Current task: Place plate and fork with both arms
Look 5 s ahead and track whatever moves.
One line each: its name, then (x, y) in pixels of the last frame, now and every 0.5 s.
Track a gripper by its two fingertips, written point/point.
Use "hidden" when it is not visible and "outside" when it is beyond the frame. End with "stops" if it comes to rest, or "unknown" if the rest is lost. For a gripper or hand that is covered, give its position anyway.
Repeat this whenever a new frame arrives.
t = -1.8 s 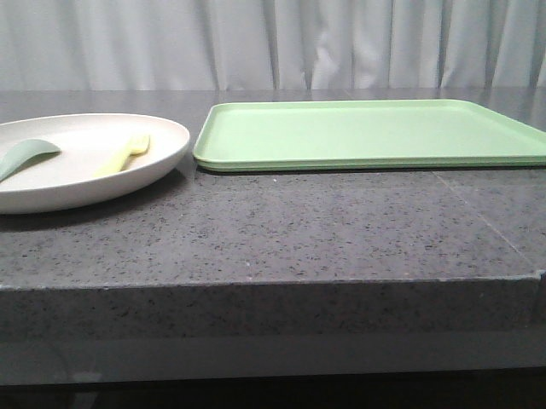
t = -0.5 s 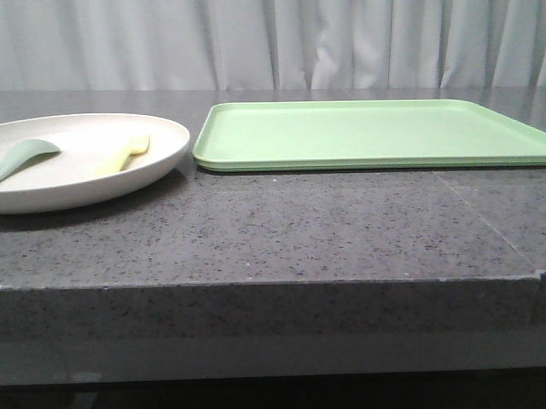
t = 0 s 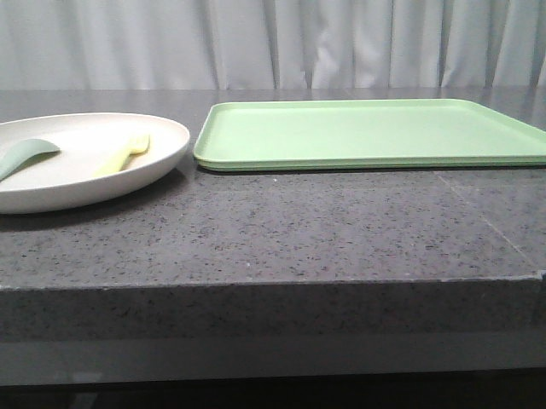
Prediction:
white plate: (73, 162) (73, 162) (73, 162) (73, 162) (73, 162) (73, 162) (65, 161) (77, 147) (125, 107) (174, 67) (304, 88)
yellow fork: (123, 156) (123, 156) (123, 156) (123, 156) (123, 156) (123, 156) (114, 156) (127, 142) (181, 103) (235, 65) (351, 89)
grey-green spoon: (22, 158) (22, 158) (22, 158) (22, 158) (22, 158) (22, 158) (17, 157) (32, 143) (86, 105) (141, 67) (264, 87)
robot's left gripper: outside outside outside outside outside outside outside outside outside (39, 53)/(42, 51) (242, 78)/(244, 77)

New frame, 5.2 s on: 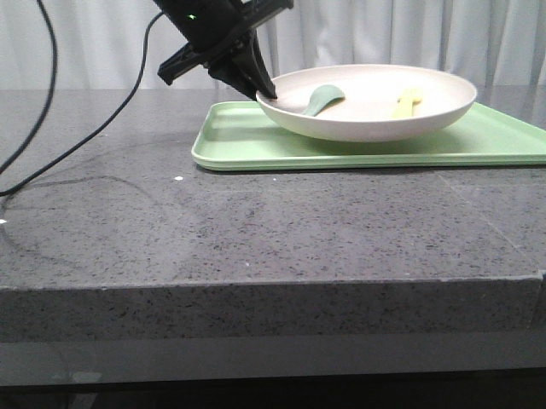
white plate: (366, 102) (358, 103) (362, 112) (367, 119) stops
yellow fork: (406, 105) (395, 107) (397, 114) (401, 120) stops
grey-green spoon: (322, 101) (315, 104) (318, 111) (322, 118) stops
robot's left gripper: (263, 93)/(265, 92) (260, 99)/(261, 98) (265, 107)/(278, 99) (236, 48)/(257, 36) outside outside outside outside outside stops
robot's right gripper: outside outside outside outside outside outside outside outside (410, 11)/(469, 16) (376, 94)/(427, 99) (372, 114)/(421, 118)

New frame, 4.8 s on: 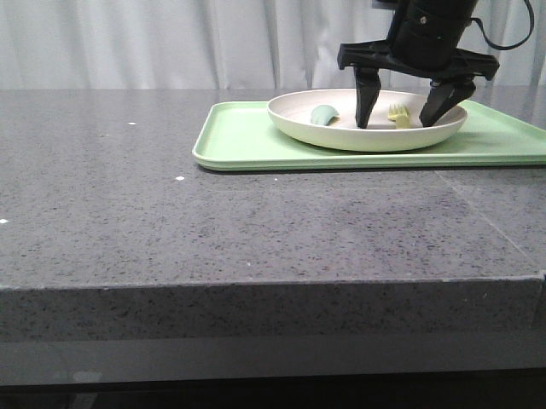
yellow fork: (401, 120) (393, 121) (390, 120) (400, 95) (469, 67) (493, 93) (495, 120) (497, 129) stops
robot's right gripper: (372, 115)/(421, 119) (386, 116)/(405, 118) (390, 114)/(403, 115) (392, 85)/(405, 86) (466, 46)/(479, 47) (486, 89)/(494, 89) (489, 109)/(497, 109) (486, 105)/(514, 104) outside outside outside

